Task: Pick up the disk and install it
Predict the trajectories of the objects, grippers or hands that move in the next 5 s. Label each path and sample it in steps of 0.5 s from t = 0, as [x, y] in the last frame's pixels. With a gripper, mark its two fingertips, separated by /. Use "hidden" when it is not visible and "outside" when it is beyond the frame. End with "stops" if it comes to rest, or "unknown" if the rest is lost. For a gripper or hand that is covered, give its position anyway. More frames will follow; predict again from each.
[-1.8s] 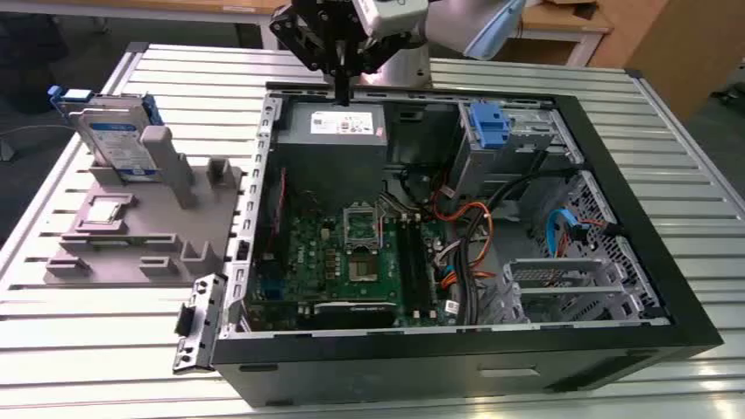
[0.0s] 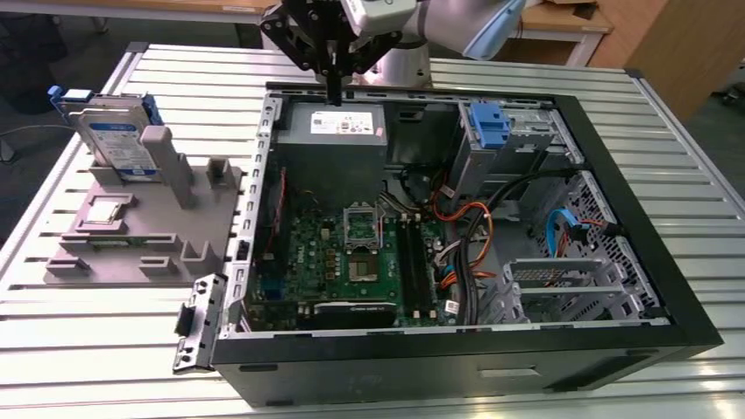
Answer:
gripper: [339, 106]/[339, 106] [333, 106]/[333, 106] [328, 106]/[327, 106] [323, 106]/[322, 106] [322, 106]/[322, 106] [322, 106]/[321, 106] [317, 106]/[317, 106] [313, 106]/[313, 106] [311, 106]/[310, 106] [307, 106]/[307, 106] [303, 106]/[303, 106]

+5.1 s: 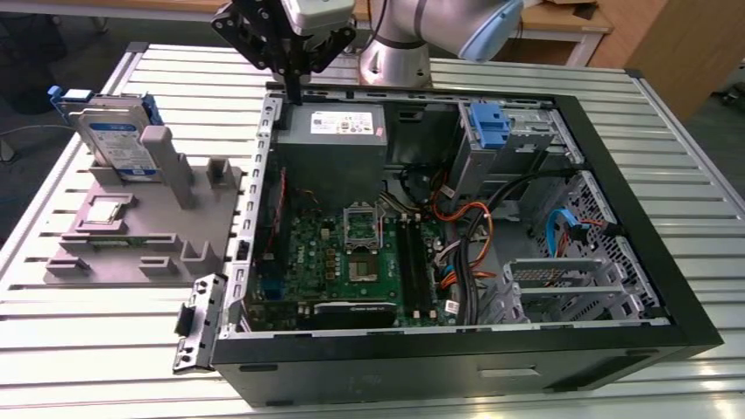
gripper: [303, 106]/[302, 106] [299, 106]/[299, 106] [297, 106]/[296, 106] [294, 106]/[293, 106] [293, 106]/[292, 106] [292, 106]/[291, 106] [289, 106]/[288, 106] [285, 106]/[285, 106] [282, 106]/[282, 106] stops

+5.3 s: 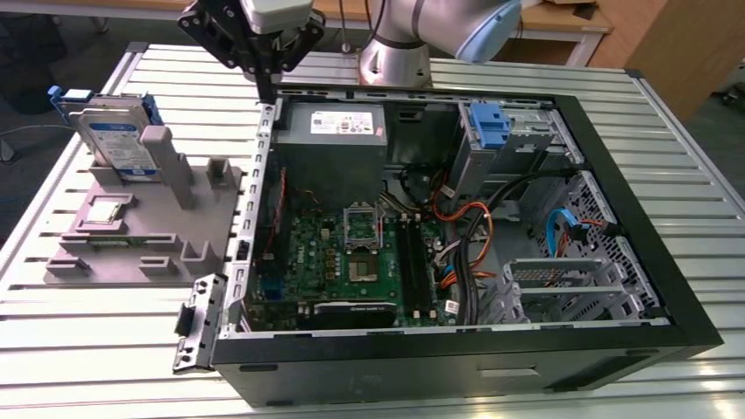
gripper: [276, 106]/[276, 106] [273, 106]/[273, 106] [269, 106]/[269, 106] [266, 106]/[265, 106] [262, 105]/[261, 105] [258, 105]/[257, 105] [254, 105]/[253, 105] [251, 105]/[250, 105] [247, 105]/[247, 105] [243, 105]/[242, 105] [237, 105]/[237, 105]

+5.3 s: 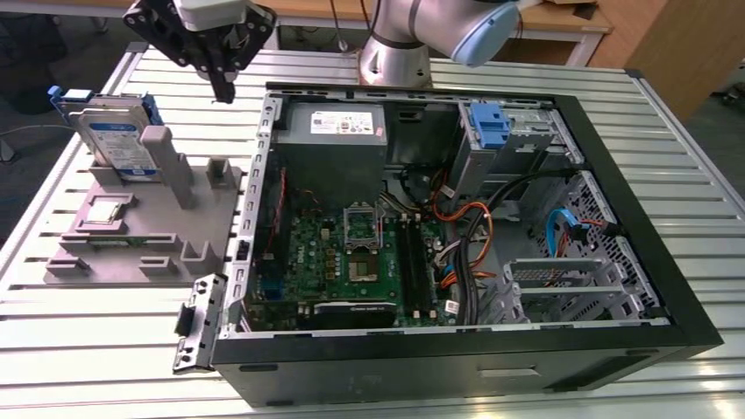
gripper: [234, 105]/[234, 105] [230, 105]/[229, 105] [225, 105]/[224, 105] [220, 105]/[219, 105] [215, 105]/[214, 105] [210, 105]/[209, 105] [208, 105]/[207, 105] [208, 105]/[207, 105] [207, 107]/[207, 107] [203, 108]/[203, 108] [198, 108]/[197, 108]

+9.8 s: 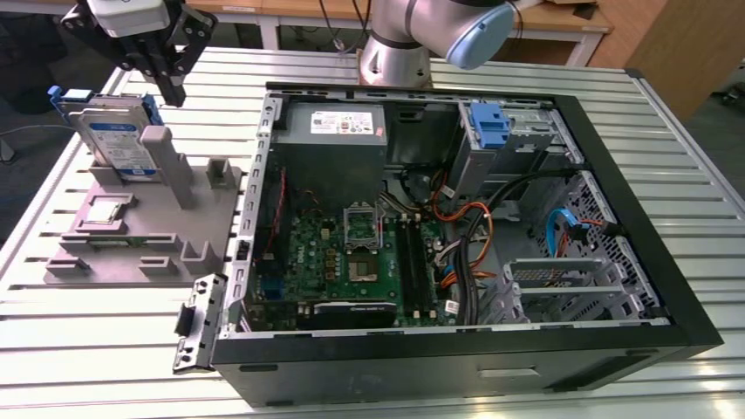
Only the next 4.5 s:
gripper: [185, 110]/[184, 109] [184, 110]/[184, 110] [178, 110]/[177, 110] [167, 110]/[167, 110] [156, 111]/[155, 111] [145, 111]/[145, 111] [139, 111]/[138, 111] [138, 111]/[137, 111] [133, 111]/[133, 111] [126, 112]/[125, 112]

